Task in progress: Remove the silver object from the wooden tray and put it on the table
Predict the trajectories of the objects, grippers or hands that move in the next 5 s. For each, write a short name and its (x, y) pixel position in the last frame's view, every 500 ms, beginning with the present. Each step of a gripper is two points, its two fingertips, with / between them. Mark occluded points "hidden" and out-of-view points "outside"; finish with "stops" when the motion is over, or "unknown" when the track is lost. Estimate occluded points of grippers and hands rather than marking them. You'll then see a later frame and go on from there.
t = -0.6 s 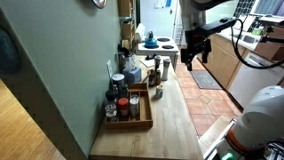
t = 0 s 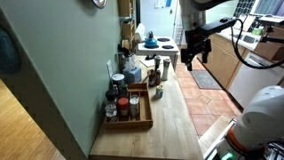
gripper: (204, 63)/(191, 70) (198, 60)/(185, 66) (167, 50)/(156, 56) (146, 46)/(135, 53) (143, 47)/(133, 54) (134, 62)/(124, 69) (127, 72)/(116, 78) (122, 79)/(111, 84) (120, 82)/(109, 86) (117, 85)/(113, 87) (116, 85)/(113, 86)

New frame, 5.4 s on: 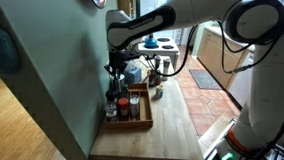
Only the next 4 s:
slim silver cylinder: (118, 85) (123, 78) (132, 74) (141, 82) (150, 89) (158, 96) (158, 97) stops
gripper: (118, 78)/(115, 79) (123, 69)/(120, 70) (132, 64)/(129, 64) (147, 73)/(144, 74) (157, 81)/(153, 82) (159, 87)/(156, 88) (159, 90)/(155, 90) (161, 90)/(154, 89) (164, 87)/(150, 87)

